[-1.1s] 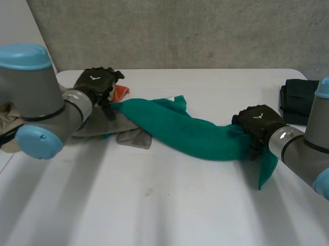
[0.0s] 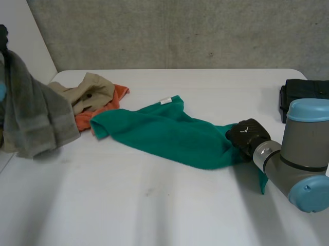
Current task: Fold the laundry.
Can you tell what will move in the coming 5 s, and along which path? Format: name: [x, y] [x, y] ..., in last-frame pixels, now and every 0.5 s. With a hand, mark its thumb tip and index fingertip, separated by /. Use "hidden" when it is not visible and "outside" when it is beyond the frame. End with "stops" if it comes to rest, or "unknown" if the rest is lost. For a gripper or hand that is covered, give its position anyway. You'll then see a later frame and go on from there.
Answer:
green towel: [175, 135] [174, 132] [213, 132] [212, 143] [210, 154] [205, 154] [203, 153] [200, 147] [197, 144] [197, 154] [198, 163]
gray towel: [33, 112] [35, 120] stops
left robot hand: [4, 54]/[6, 44] [91, 99]/[105, 58] [128, 134]/[140, 114] [135, 143]/[145, 124] [142, 153]/[150, 133] [114, 151]/[128, 111] [98, 161]/[117, 131] [105, 134]/[117, 119] [99, 117]/[110, 104] [92, 157]/[107, 141] [84, 197]/[104, 177]
right robot hand: [245, 158]/[229, 138] [256, 133]/[243, 118] [269, 96]/[253, 80] [262, 97]/[250, 84] [255, 98]/[247, 88] [275, 138]/[257, 109] [284, 167]/[267, 142] [289, 143]/[281, 133] [293, 133]/[285, 125] [303, 159]/[294, 150] [313, 184]/[302, 175]

